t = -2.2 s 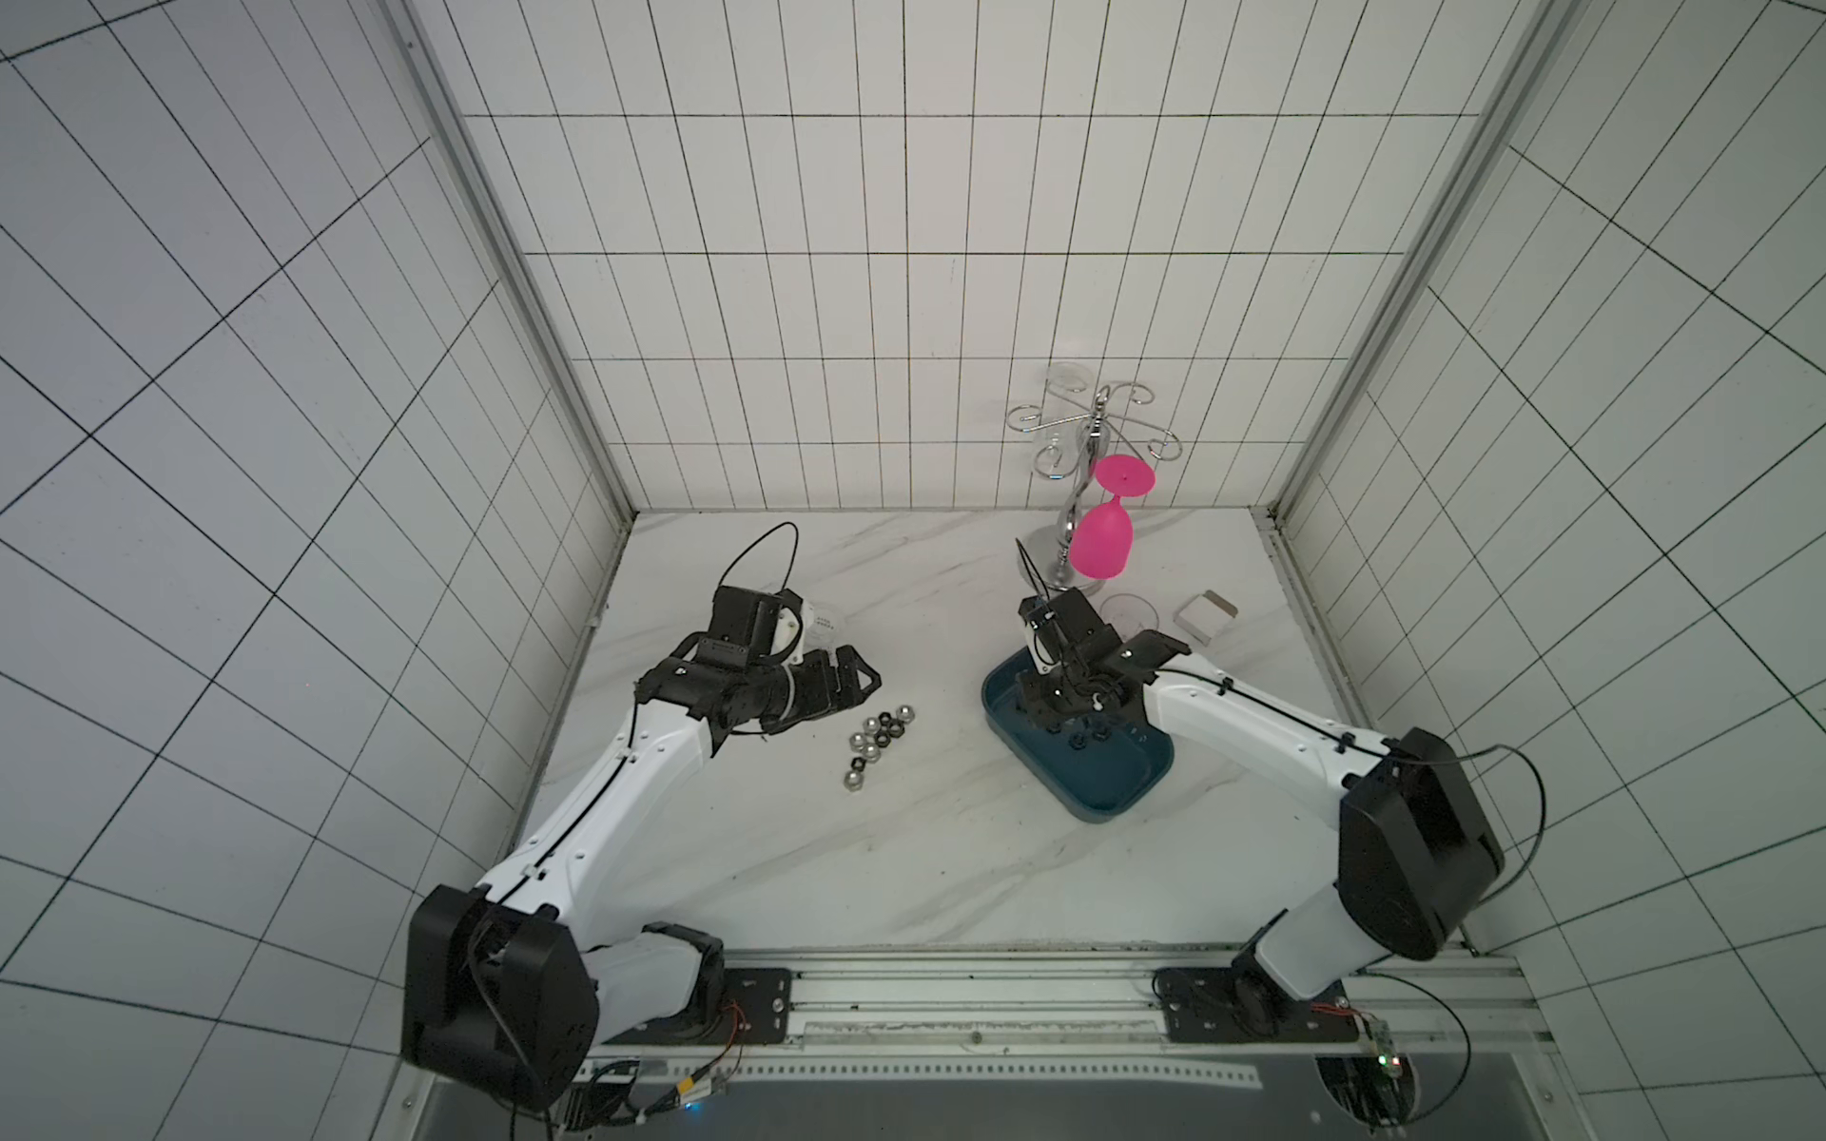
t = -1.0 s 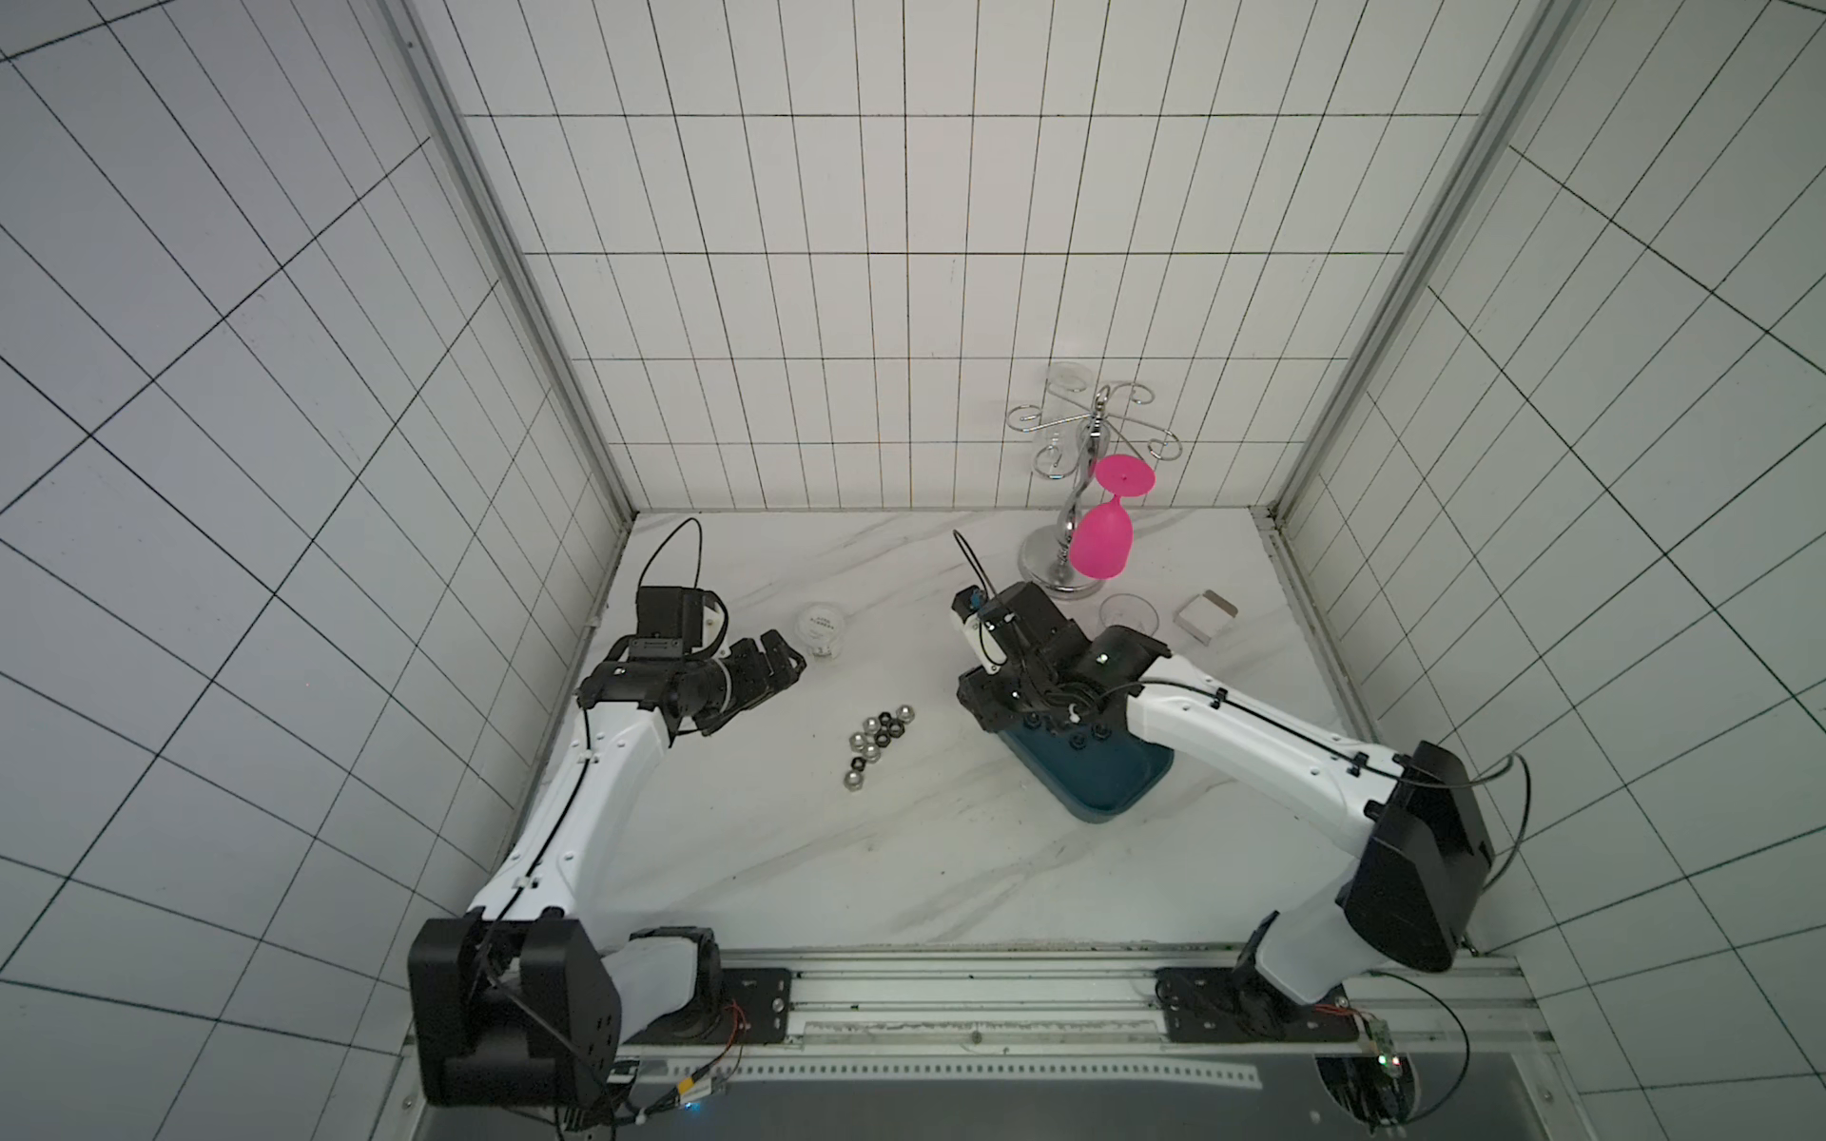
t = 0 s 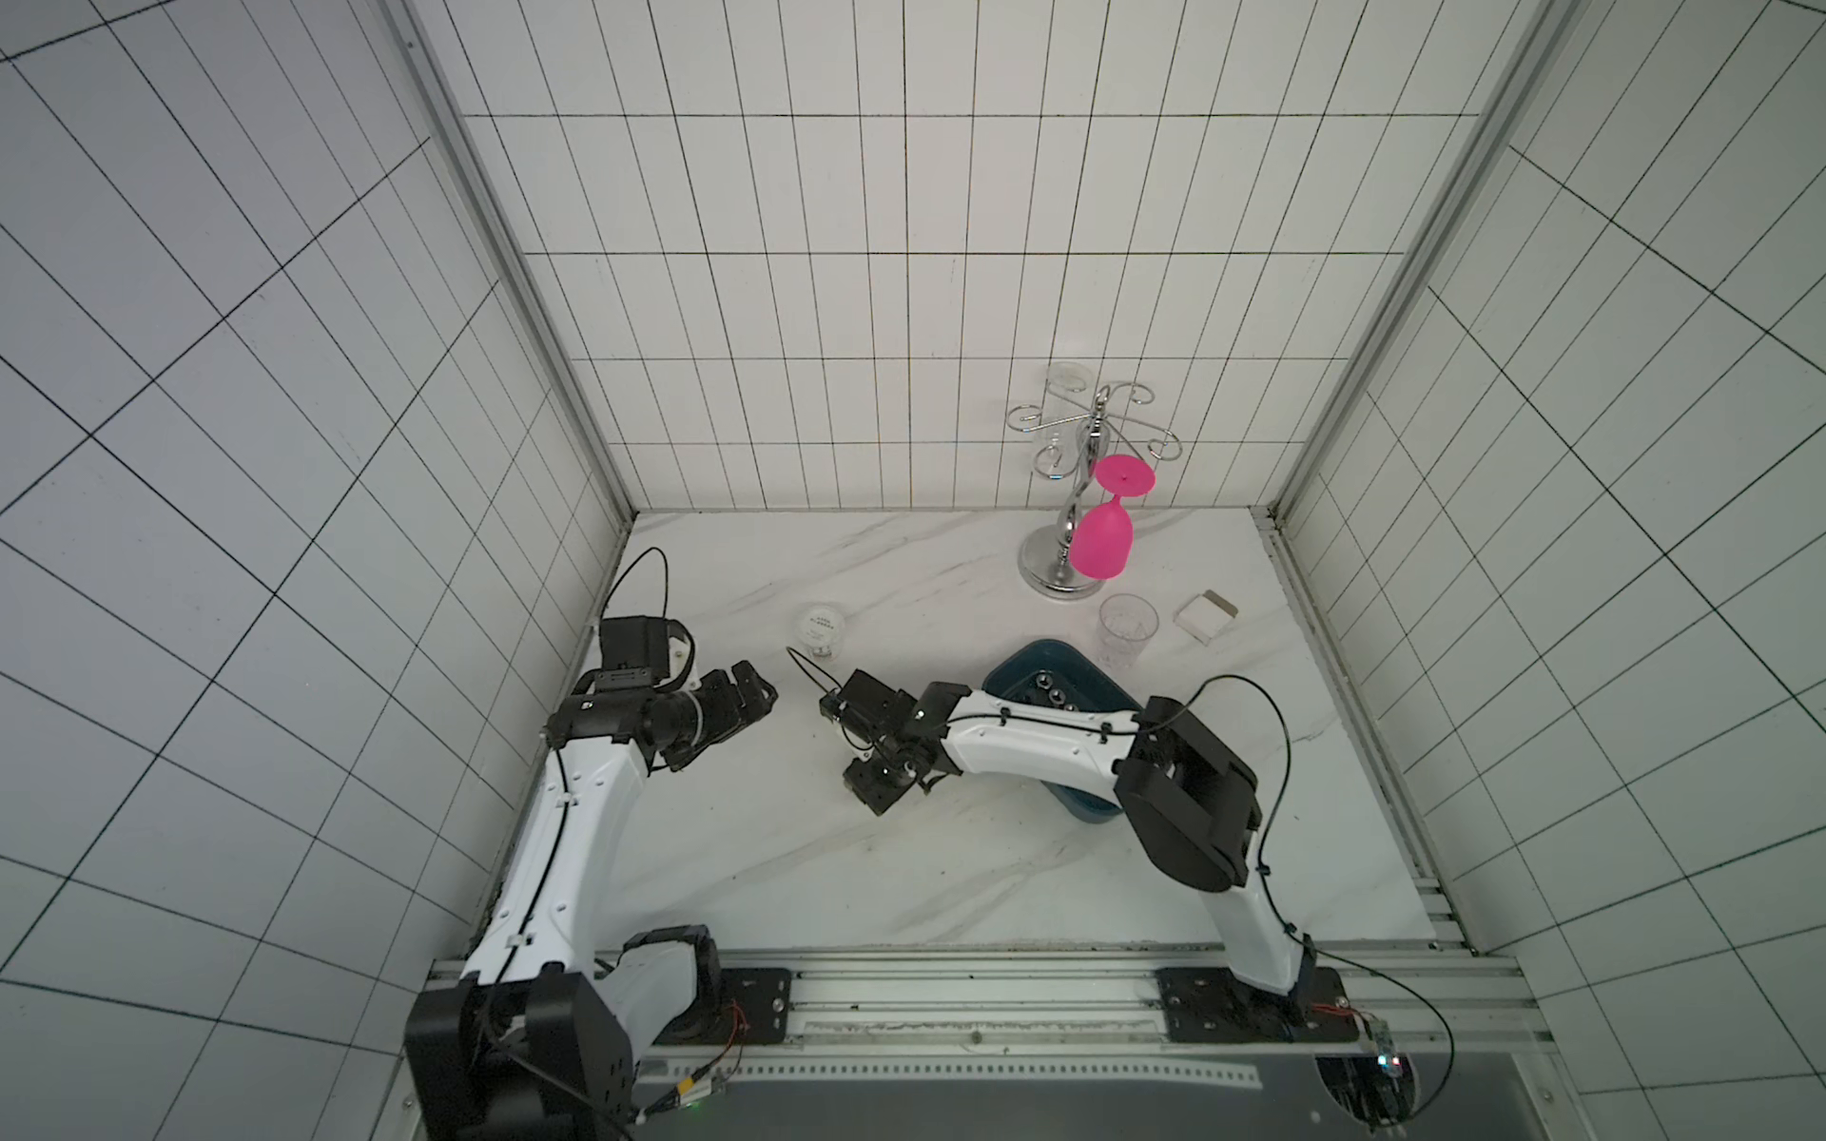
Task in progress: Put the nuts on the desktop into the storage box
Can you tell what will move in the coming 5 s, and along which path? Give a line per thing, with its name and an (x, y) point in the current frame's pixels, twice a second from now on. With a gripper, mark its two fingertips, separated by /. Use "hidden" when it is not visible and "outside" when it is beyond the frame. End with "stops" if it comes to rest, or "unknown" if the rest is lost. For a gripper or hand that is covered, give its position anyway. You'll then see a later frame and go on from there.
robot's left gripper: (716, 732)/(775, 694) (711, 735)/(769, 696) (716, 734)/(773, 695) (790, 716)/(844, 687) (815, 714)/(870, 687) (810, 705)/(867, 676) (789, 701)/(848, 670) (749, 710)/(804, 671) stops
robot's right gripper: (859, 797)/(882, 776) (845, 791)/(865, 772) (873, 789)/(885, 778) (1028, 680)/(1043, 677) (1090, 734)/(1105, 733) (1093, 748)/(1110, 748) (1067, 723)/(1104, 720) (931, 729)/(964, 713) (913, 728)/(941, 712) (899, 722)/(924, 707) (899, 721)/(911, 713)

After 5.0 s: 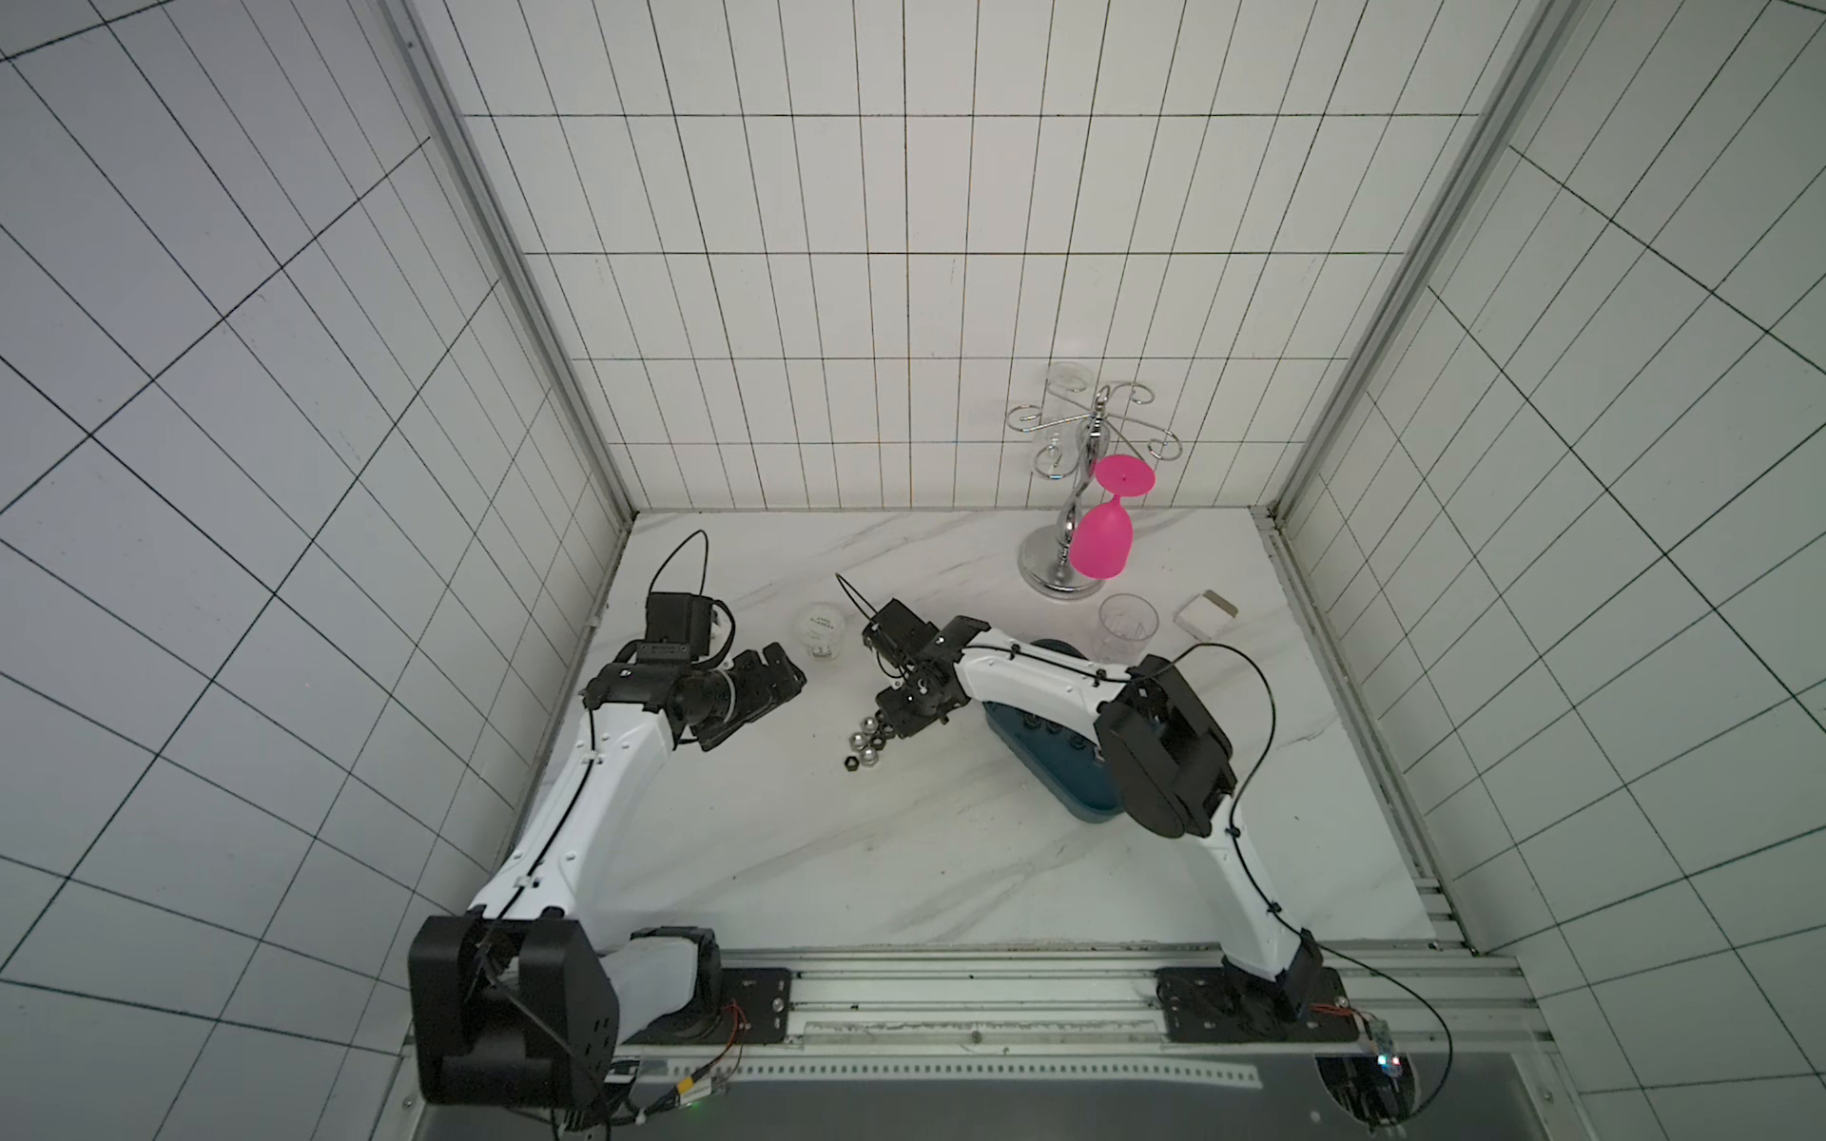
silver nut: (879, 739) (879, 739) (879, 739) (879, 739) (879, 739) (879, 739) hidden hidden hidden hidden (1059, 696)
robot's left gripper: (747, 716)/(804, 679) (828, 699)/(888, 679) (867, 692)/(926, 677) (854, 691)/(913, 672) (767, 680)/(823, 646) (745, 710)/(802, 672) (733, 717)/(791, 679) (722, 722)/(781, 684) (784, 708)/(840, 678) (833, 694)/(889, 670) (826, 687)/(884, 664)
robot's right gripper: (899, 721)/(911, 713) (999, 672)/(1013, 667) (1051, 703)/(1066, 700) (1036, 700)/(1062, 695) (969, 706)/(1000, 692) (917, 768)/(944, 751) (878, 743)/(902, 725) (881, 732)/(893, 723) (948, 665)/(962, 659) (1045, 668)/(1059, 666) (1023, 671)/(1048, 667)

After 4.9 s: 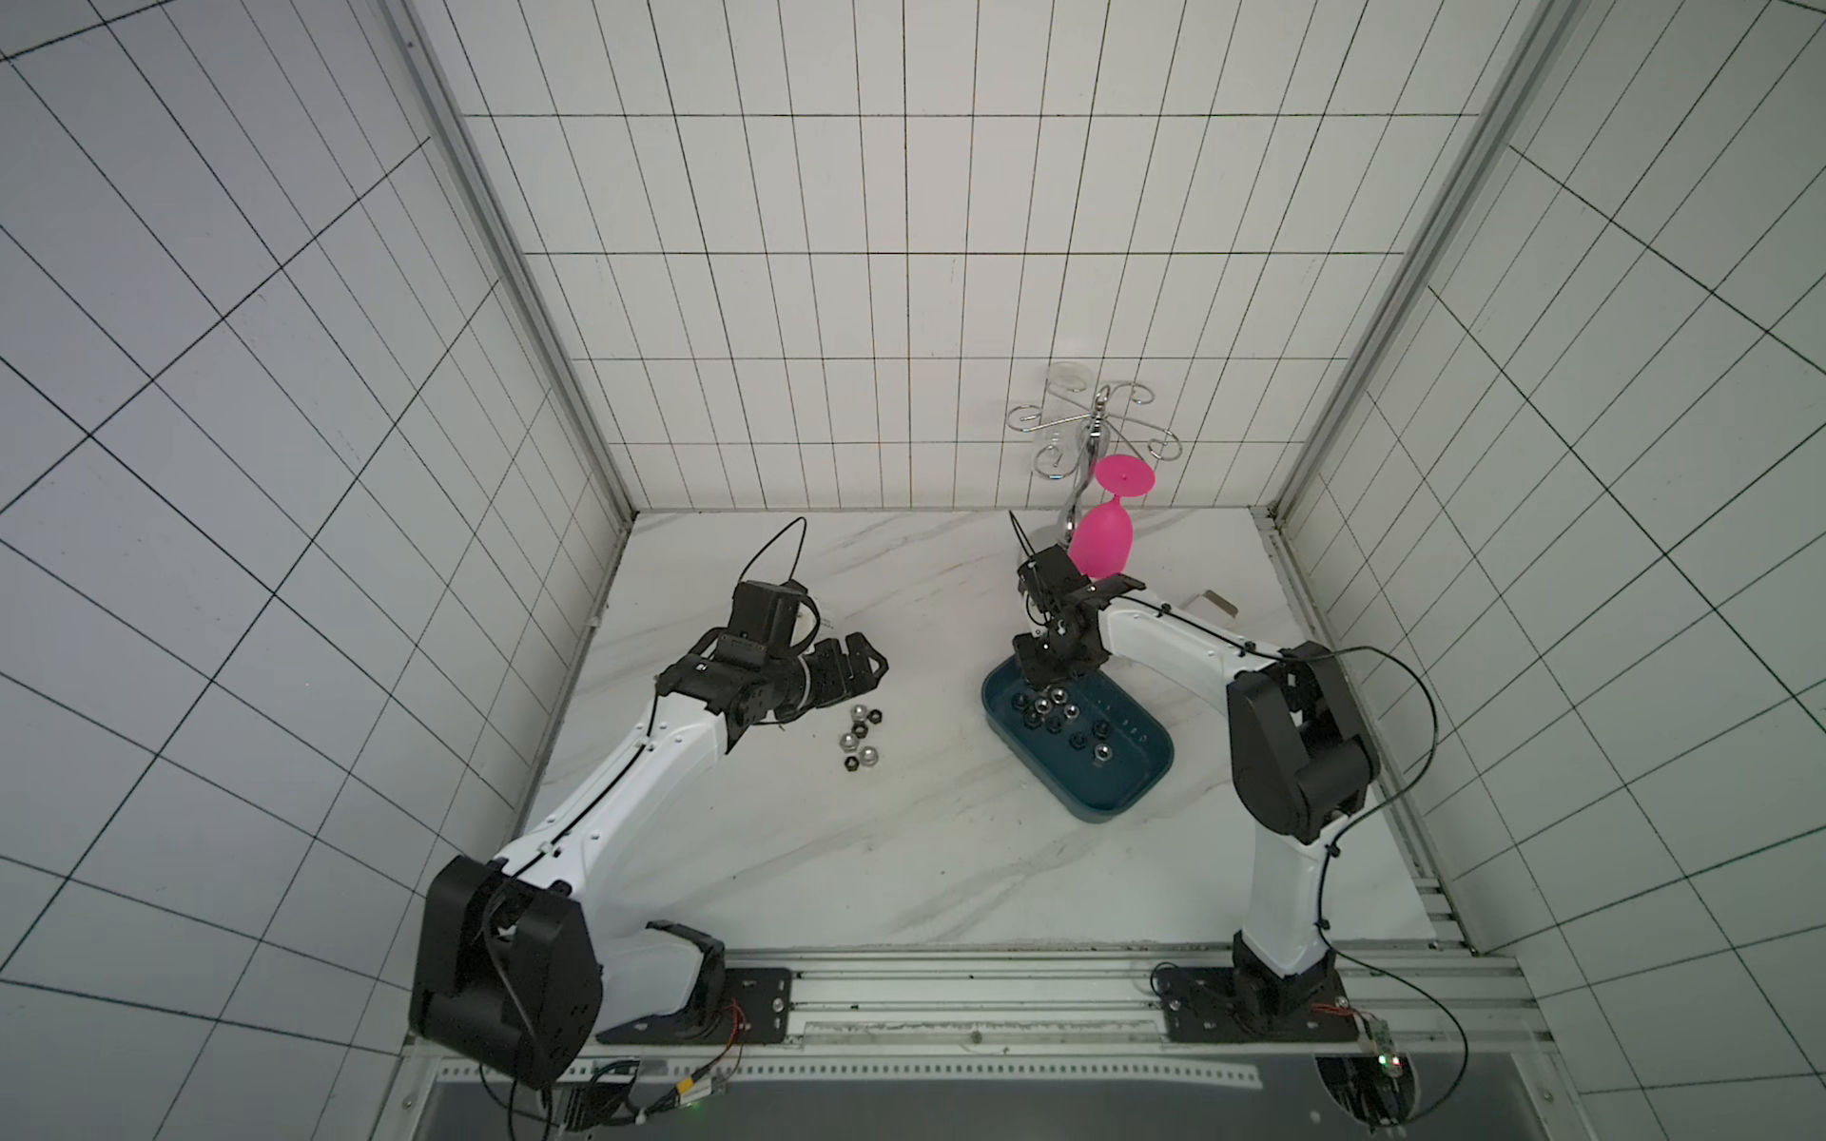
robot's left gripper: (828, 689)/(886, 665) (781, 683)/(839, 653) (732, 700)/(788, 661) (725, 721)/(783, 682) (718, 725)/(777, 685) (727, 724)/(784, 685) (725, 725)/(783, 686) (724, 725)/(782, 687) (720, 731)/(779, 693) (758, 718)/(816, 684) (856, 712)/(916, 694)
robot's right gripper: (1028, 675)/(1047, 672) (1006, 649)/(1035, 643) (892, 761)/(923, 740) (867, 770)/(896, 748) (867, 763)/(875, 756) (866, 723)/(890, 706) (865, 753)/(891, 733) (844, 745)/(869, 726) (858, 748)/(869, 740) (915, 723)/(928, 716) (1079, 700)/(1093, 699)

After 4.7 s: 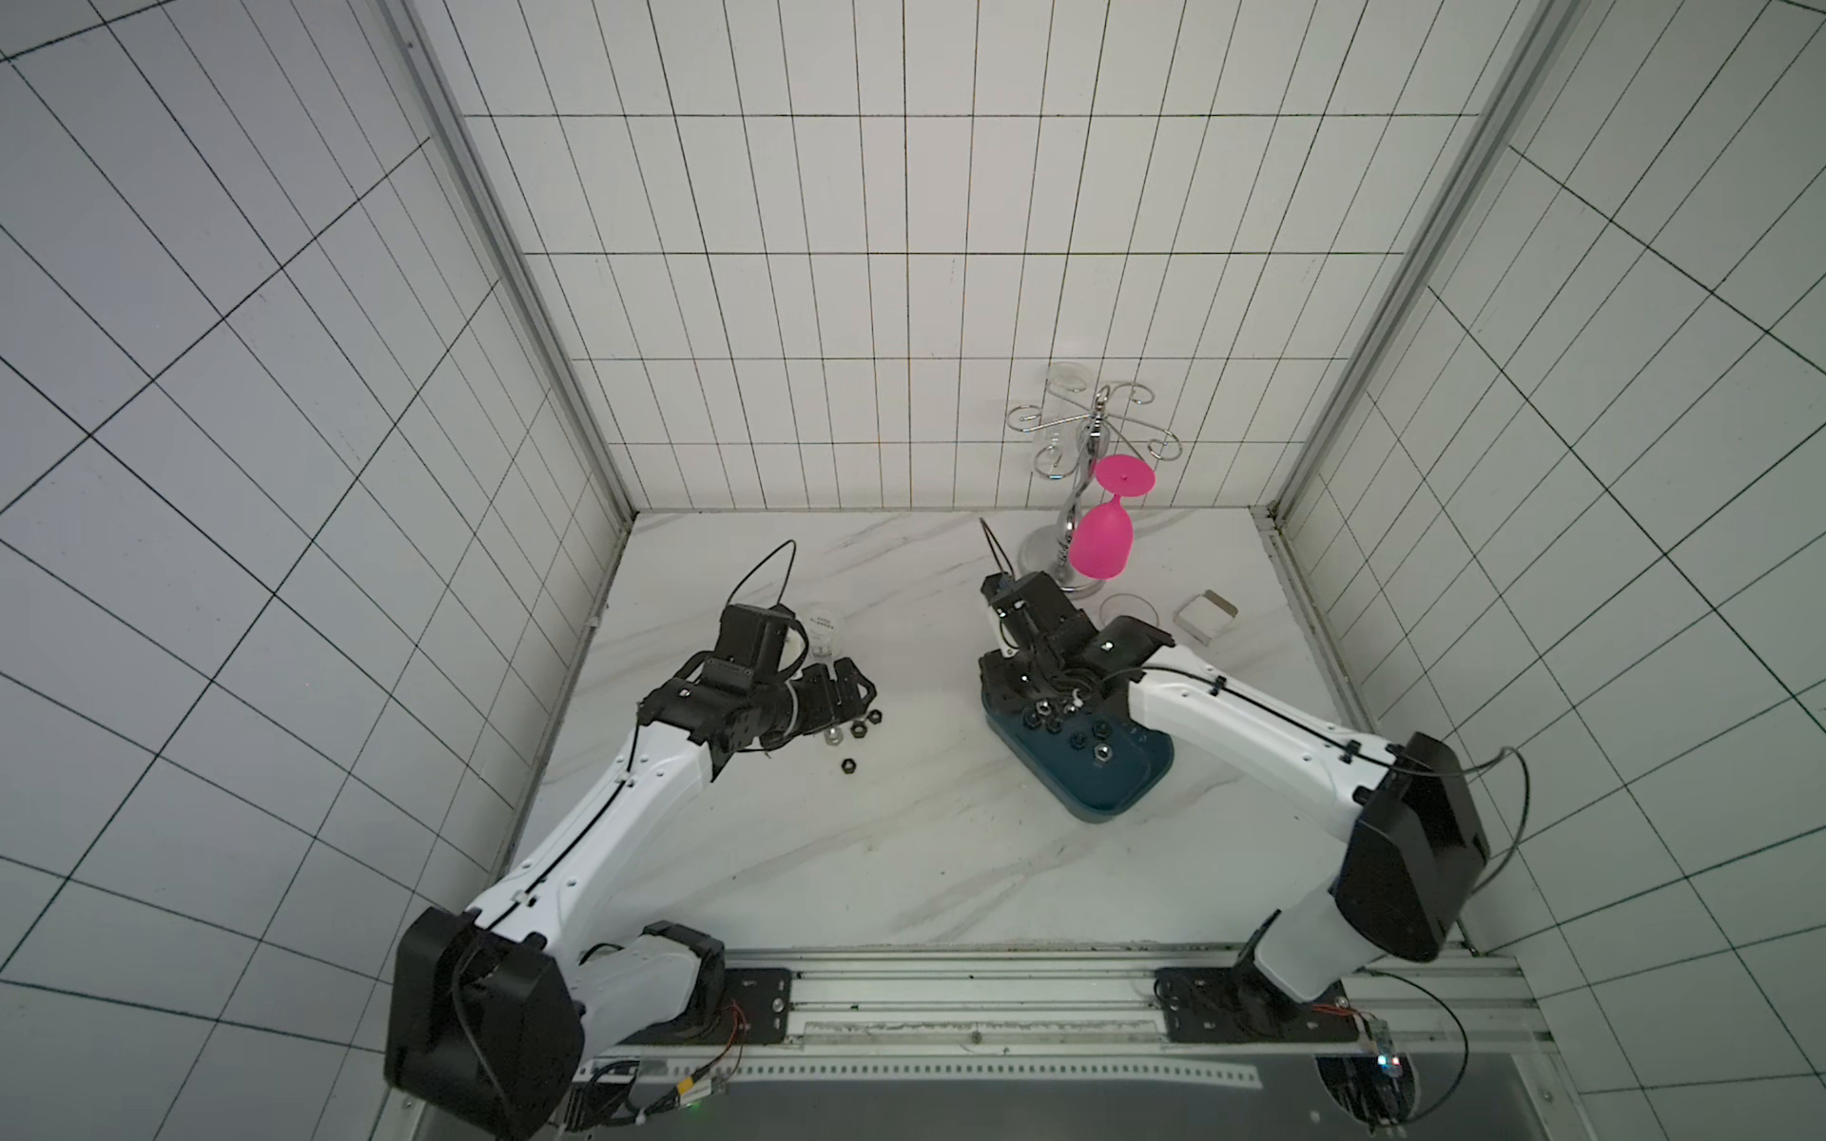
robot's left gripper: (814, 715)/(873, 691) (858, 706)/(919, 688) (855, 699)/(917, 683) (774, 689)/(832, 657) (726, 711)/(784, 672) (710, 722)/(769, 682) (695, 723)/(755, 682) (708, 718)/(764, 677) (821, 703)/(879, 680) (851, 691)/(909, 671) (847, 686)/(907, 667)
robot's right gripper: (987, 680)/(1001, 676) (1092, 699)/(1107, 699) (1081, 702)/(1111, 702) (995, 680)/(1028, 670) (876, 733)/(906, 715) (845, 740)/(872, 723) (852, 733)/(862, 726) (886, 738)/(897, 731) (1010, 661)/(1022, 659) (1083, 703)/(1095, 703) (1073, 714)/(1094, 713)

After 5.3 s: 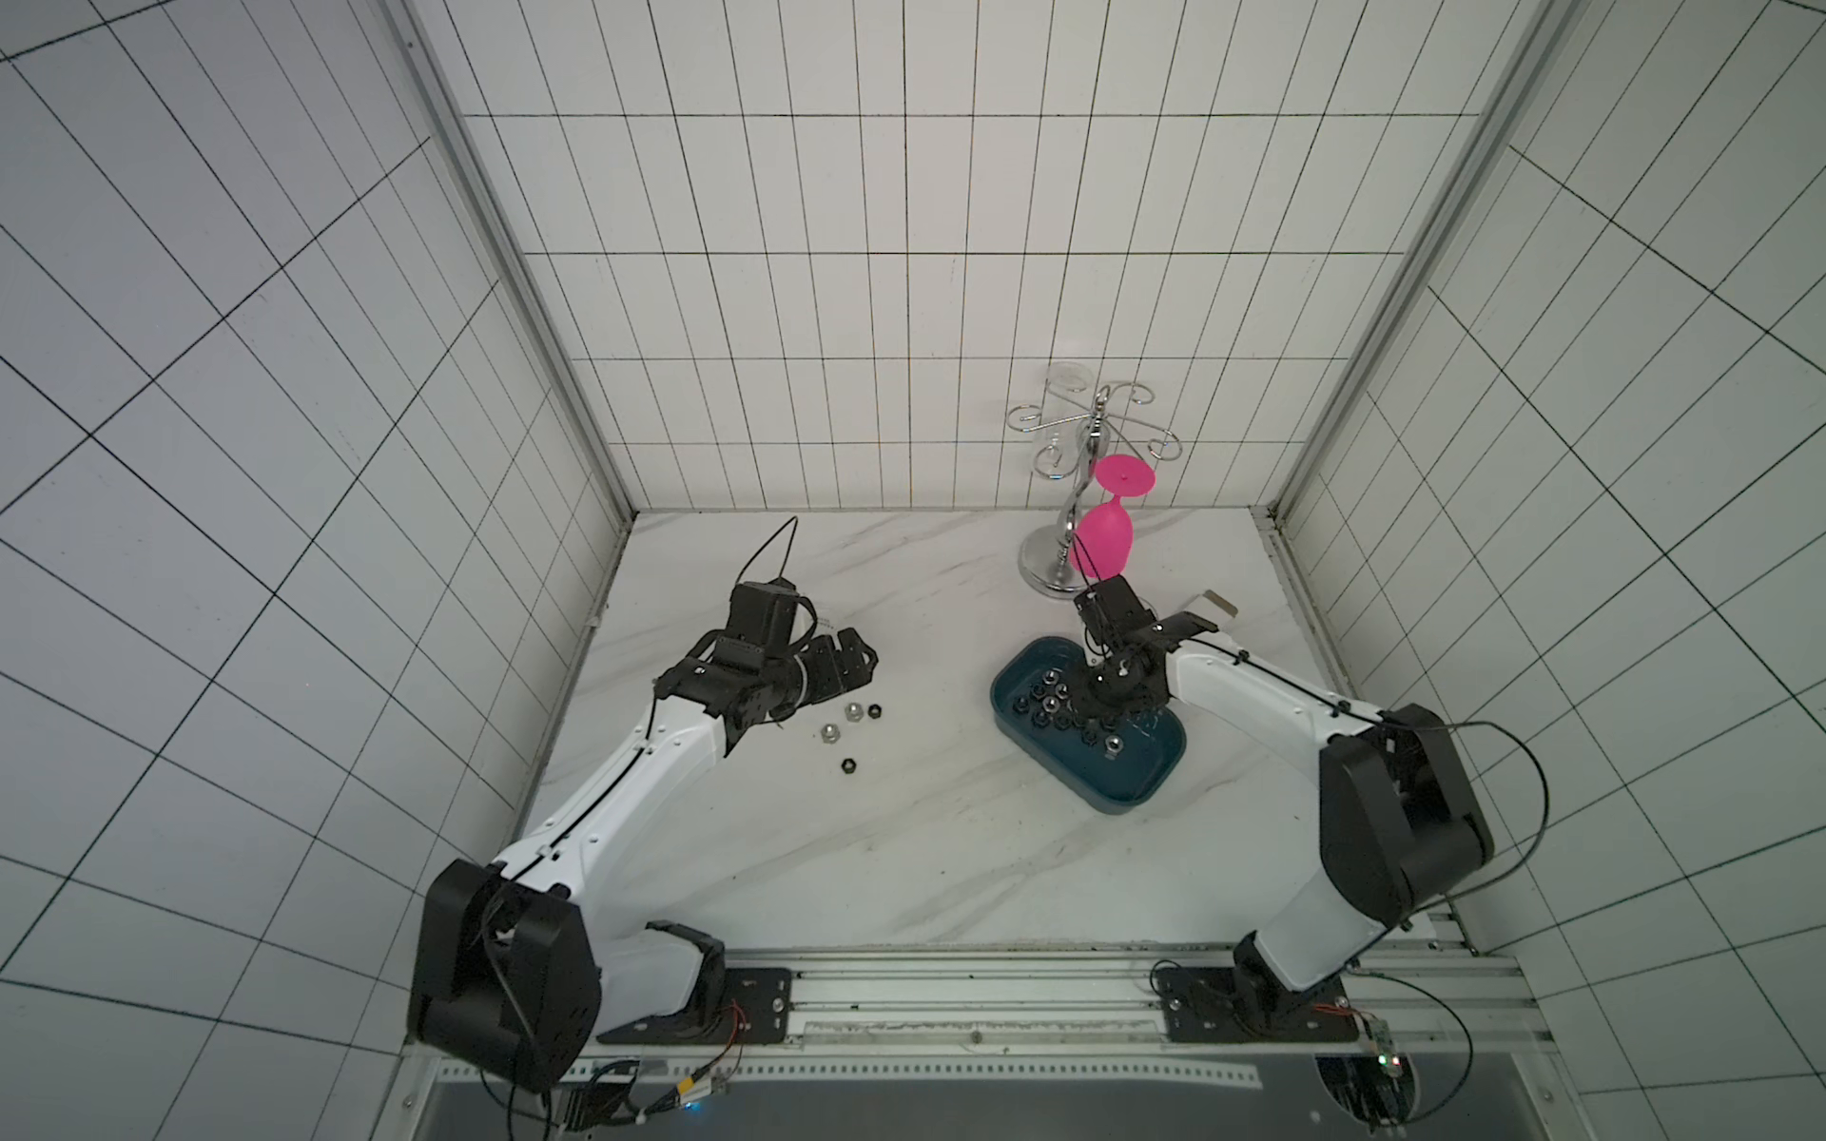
black nut: (873, 710) (873, 710) hidden hidden hidden hidden hidden (1130, 756) hidden hidden hidden
robot's left gripper: (815, 683)/(874, 658) (726, 696)/(783, 656) (715, 712)/(773, 671) (709, 719)/(769, 679) (758, 708)/(817, 677) (833, 703)/(891, 681) (841, 684)/(899, 661) (752, 685)/(811, 648) (697, 726)/(756, 681) (671, 740)/(733, 693) (664, 741)/(727, 694)
robot's right gripper: (1071, 705)/(1094, 704) (923, 685)/(951, 673) (874, 720)/(899, 703) (865, 718)/(877, 709) (903, 701)/(913, 695) (1086, 697)/(1097, 696) (1121, 715)/(1149, 717) (1005, 687)/(1040, 678) (866, 730)/(897, 708) (821, 749)/(850, 725) (811, 754)/(840, 730)

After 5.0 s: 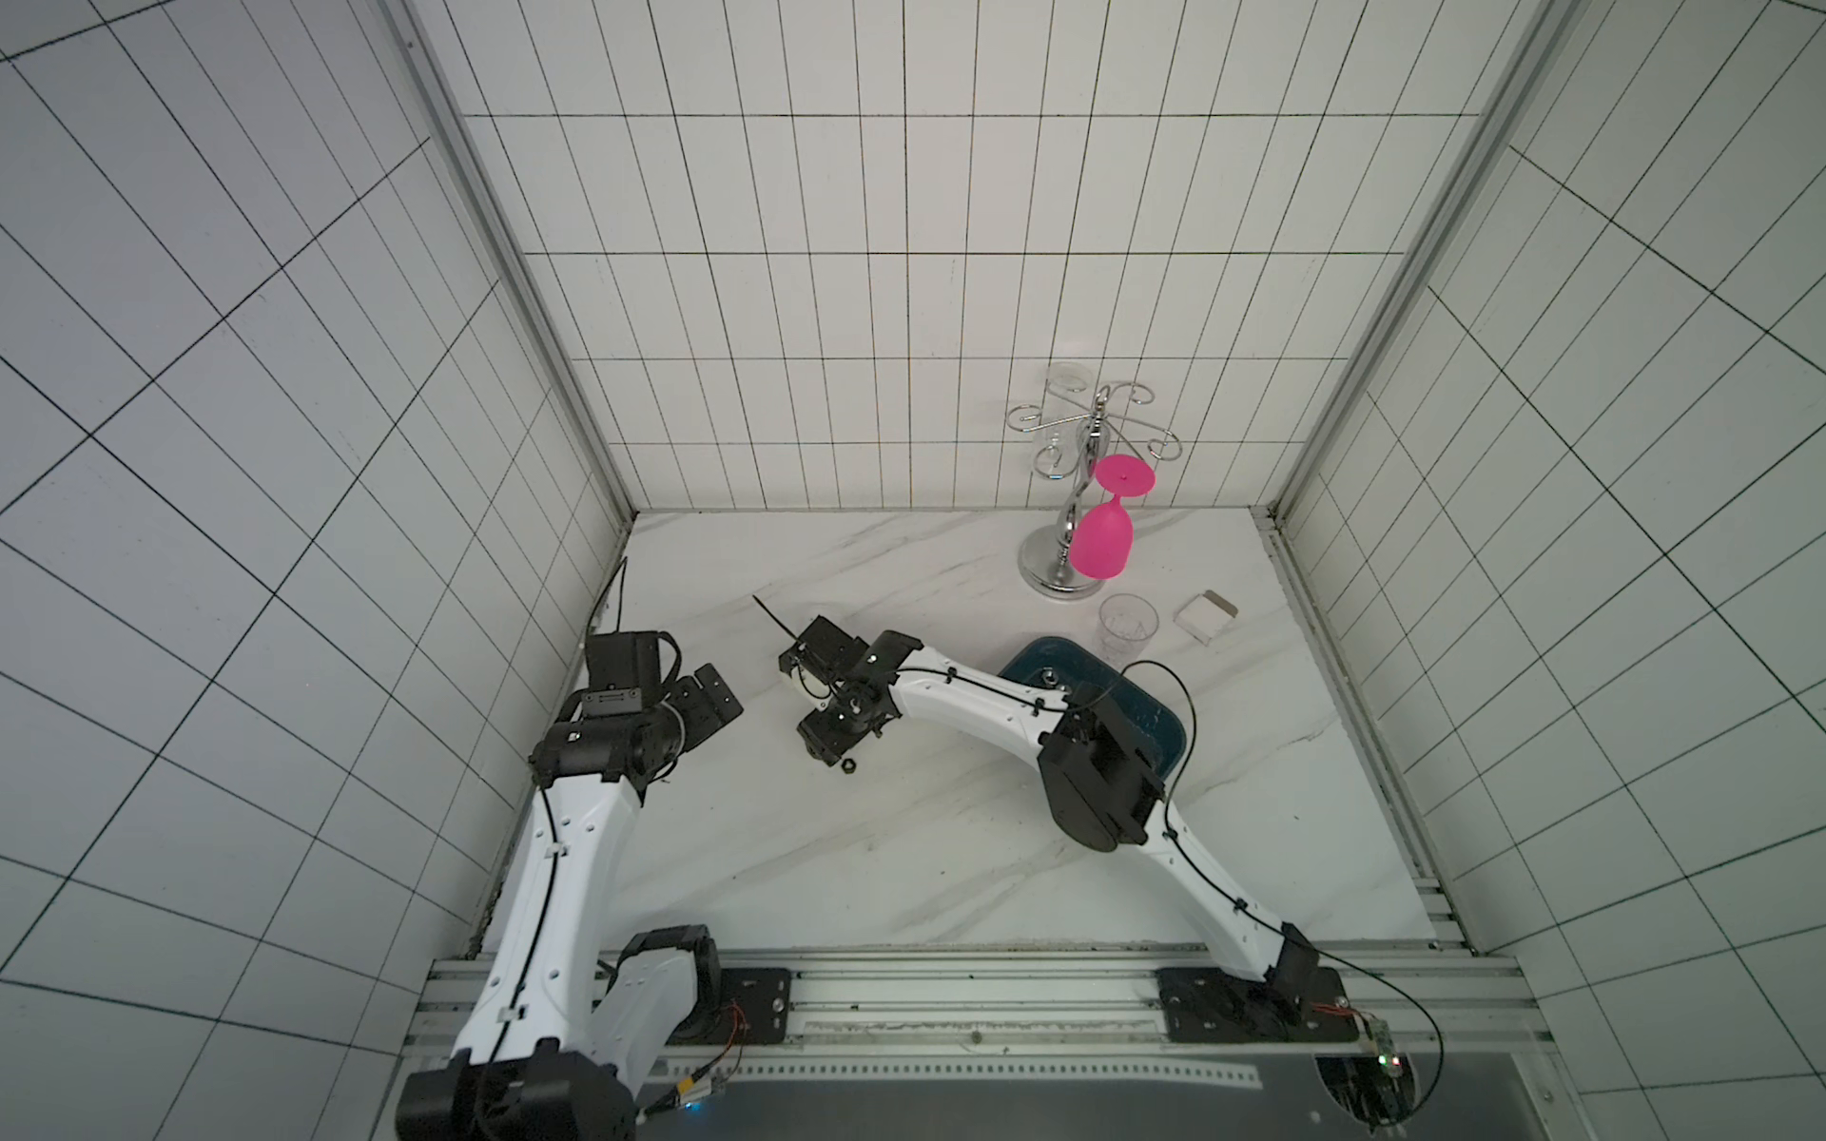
robot's left gripper: (664, 741)/(727, 694) (666, 742)/(730, 695) (747, 710)/(807, 675) (830, 693)/(890, 671) (828, 685)/(889, 664) (739, 688)/(797, 651) (693, 712)/(751, 666) (691, 731)/(751, 688) (690, 733)/(750, 690) (703, 728)/(761, 687) (803, 702)/(864, 677)
robot's right gripper: (811, 754)/(840, 730) (819, 745)/(830, 736) (922, 673)/(935, 668) (1096, 699)/(1112, 699) (1128, 719)/(1155, 722) (1059, 691)/(1097, 687) (892, 722)/(928, 703) (840, 706)/(871, 686) (841, 719)/(858, 706) (877, 713)/(889, 704) (1060, 675)/(1075, 673)

